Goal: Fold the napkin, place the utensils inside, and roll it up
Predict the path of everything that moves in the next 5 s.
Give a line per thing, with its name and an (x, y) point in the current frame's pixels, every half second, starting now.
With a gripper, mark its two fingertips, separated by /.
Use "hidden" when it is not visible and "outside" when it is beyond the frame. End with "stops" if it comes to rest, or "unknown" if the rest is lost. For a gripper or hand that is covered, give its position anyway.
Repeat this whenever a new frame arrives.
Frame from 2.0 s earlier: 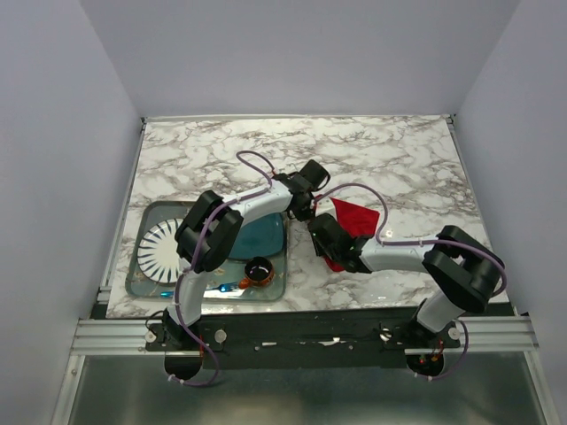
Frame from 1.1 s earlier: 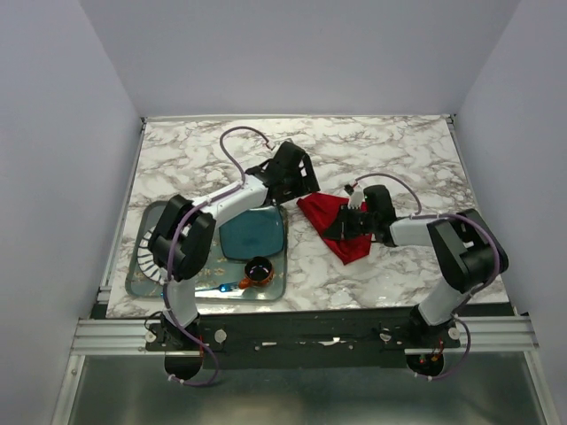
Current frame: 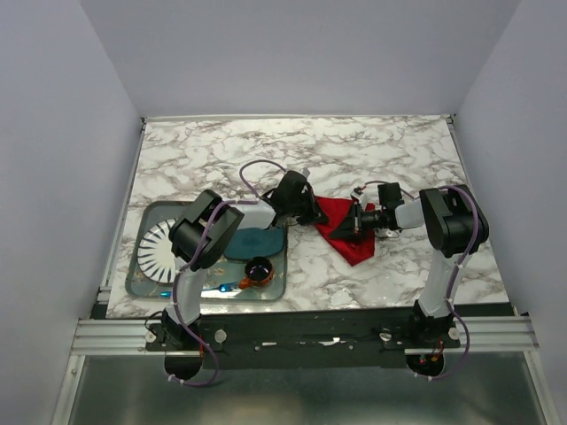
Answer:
robot's left gripper: (329, 219)/(329, 219) (328, 218)/(328, 218) (331, 217)/(331, 217) (333, 218)/(333, 218) (331, 217)/(331, 217) (326, 216)/(326, 216) (309, 187)/(311, 186) (321, 200)/(323, 199) (325, 212)/(326, 211) (330, 214)/(330, 214) (333, 213)/(333, 213)
robot's right gripper: (330, 237)/(330, 237) (335, 226)/(340, 229) (332, 229)/(347, 224) (334, 245)/(348, 234) (337, 238)/(345, 232) (336, 238)/(338, 237) (330, 237)/(331, 237) (325, 242)/(326, 242) (330, 243)/(330, 244) (334, 240)/(337, 242) (340, 230)/(353, 232)

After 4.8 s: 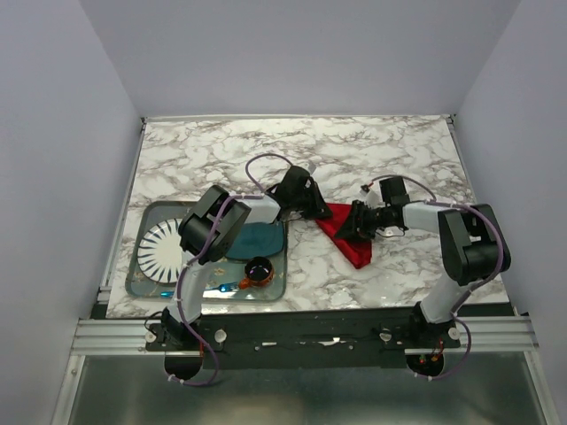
robot's left gripper: (331, 214)/(331, 214) (333, 213)/(333, 213) (333, 213)/(333, 213) (333, 214)/(333, 214) (328, 211)/(333, 210) (326, 199)/(332, 198) (329, 210)/(331, 209) (334, 212)/(336, 212) stops
robot's right gripper: (336, 236)/(342, 240) (333, 233)/(350, 230) (332, 240)/(351, 231) (337, 241)/(348, 238) (337, 240)/(340, 240) (330, 239)/(331, 240) (331, 240)/(333, 242) (337, 237)/(348, 239) (326, 232)/(346, 225) (328, 233)/(346, 226) (335, 233)/(339, 233)

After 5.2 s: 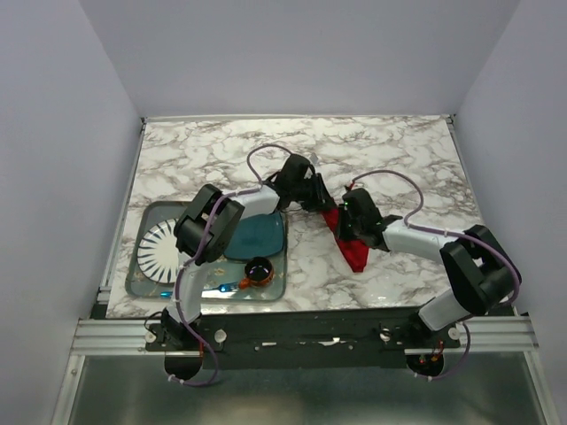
red cloth napkin: (347, 235) (344, 236) (342, 238) (340, 239) (341, 238) (341, 238) (341, 239) (337, 232) (336, 242) stops
robot's left gripper: (332, 207)/(336, 205) (334, 201)/(338, 200) (332, 213)/(335, 212) (334, 215)/(336, 215) (335, 215)/(337, 215) (336, 215)/(338, 215) (333, 213)/(338, 211) (331, 189)/(336, 188) (331, 213)/(335, 211) stops
robot's right gripper: (336, 232)/(339, 232) (328, 233)/(330, 234) (326, 237)/(328, 238) (331, 235)/(341, 238) (328, 238)/(347, 234) (321, 241)/(340, 234) (333, 239)/(335, 239) (329, 235)/(330, 235) (328, 244)/(329, 245) (335, 228)/(345, 231) (319, 241)/(338, 234)

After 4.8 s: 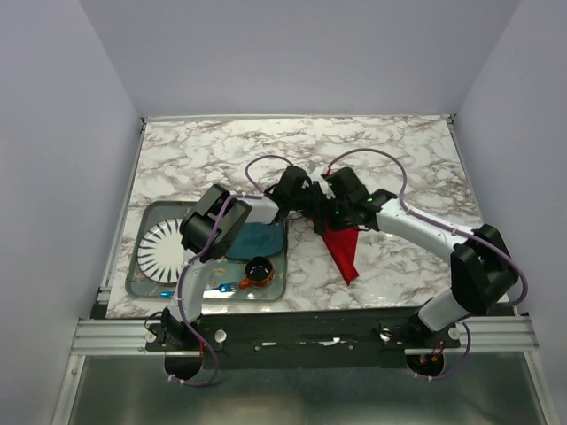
robot's left gripper: (334, 213)/(336, 212) (334, 213)/(336, 212) (325, 205)/(332, 203) (333, 207)/(338, 205) (332, 215)/(336, 214) (332, 215)/(336, 214) (331, 214)/(336, 212) (335, 191)/(341, 188) (332, 219)/(337, 217) stops
robot's right gripper: (317, 229)/(335, 225) (323, 243)/(341, 237) (334, 238)/(337, 237) (325, 242)/(327, 243) (328, 233)/(340, 234) (318, 247)/(337, 237) (336, 243)/(341, 241) (328, 239)/(330, 240) (327, 240)/(332, 243) (317, 233)/(335, 229) (322, 248)/(341, 237)

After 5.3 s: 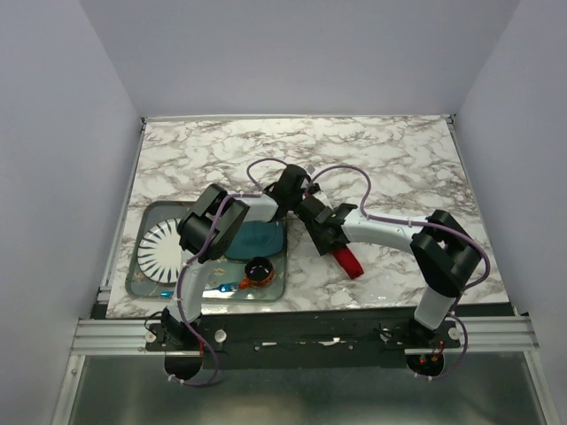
robot's left gripper: (331, 217)/(335, 215) (328, 184)/(334, 181) (322, 189)/(327, 186) (330, 211)/(335, 209) (328, 215)/(330, 214) (332, 206)/(333, 205) (325, 206)/(326, 206) (325, 193)/(327, 193) (330, 216)/(330, 216) (298, 188)/(300, 186) (307, 192)/(308, 191)
robot's right gripper: (328, 247)/(343, 239) (334, 244)/(340, 242) (325, 240)/(329, 241) (328, 243)/(331, 245) (331, 245)/(333, 246) (330, 245)/(332, 246) (331, 243)/(334, 245) (328, 242)/(335, 245) (332, 241)/(347, 241) (321, 240)/(342, 230) (326, 250)/(348, 240)

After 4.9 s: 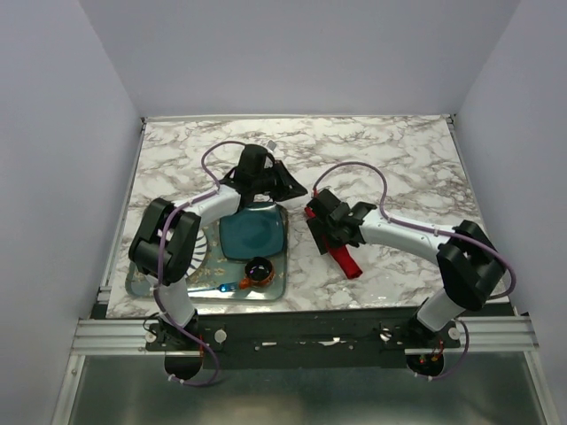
robot's left gripper: (306, 191)/(307, 191) (315, 196)/(316, 196) (315, 197)/(316, 196) (318, 201)/(319, 200) (329, 209)/(330, 209) (329, 220)/(329, 220) (327, 219)/(327, 219) (326, 207)/(326, 207) (329, 188)/(329, 188) (335, 206)/(335, 206) (335, 213)/(335, 213)
robot's right gripper: (325, 246)/(346, 237) (325, 251)/(346, 242) (324, 246)/(343, 240) (332, 242)/(340, 241) (326, 240)/(331, 240) (324, 242)/(328, 243) (324, 242)/(328, 243) (323, 242)/(328, 243) (324, 242)/(333, 244) (336, 240)/(349, 241) (336, 253)/(340, 254)

